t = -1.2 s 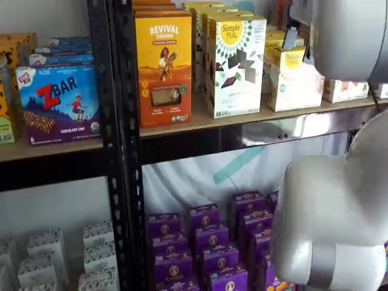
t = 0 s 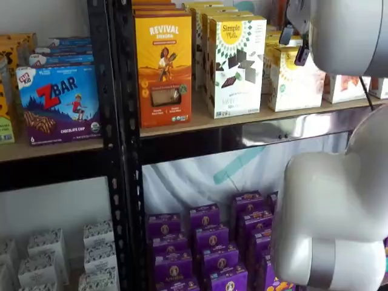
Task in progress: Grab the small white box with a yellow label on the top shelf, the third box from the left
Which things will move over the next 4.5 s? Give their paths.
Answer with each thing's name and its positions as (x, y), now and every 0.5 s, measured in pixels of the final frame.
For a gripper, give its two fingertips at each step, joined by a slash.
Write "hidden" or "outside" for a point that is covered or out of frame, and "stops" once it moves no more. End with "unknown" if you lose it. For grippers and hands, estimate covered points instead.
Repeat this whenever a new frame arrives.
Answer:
small white box with yellow label: (296, 79) (296, 79) (296, 79) (296, 79) (296, 79) (299, 79) (298, 79) (301, 78) (306, 84) (310, 89)
robot gripper: (299, 65)/(283, 44) (301, 69)/(284, 49) (303, 70)/(286, 51) (301, 70)/(286, 52) (299, 72)/(288, 55) (298, 73)/(290, 59) (297, 73)/(290, 59) (298, 71)/(291, 58) (305, 76)/(297, 62) (310, 79)/(301, 65)

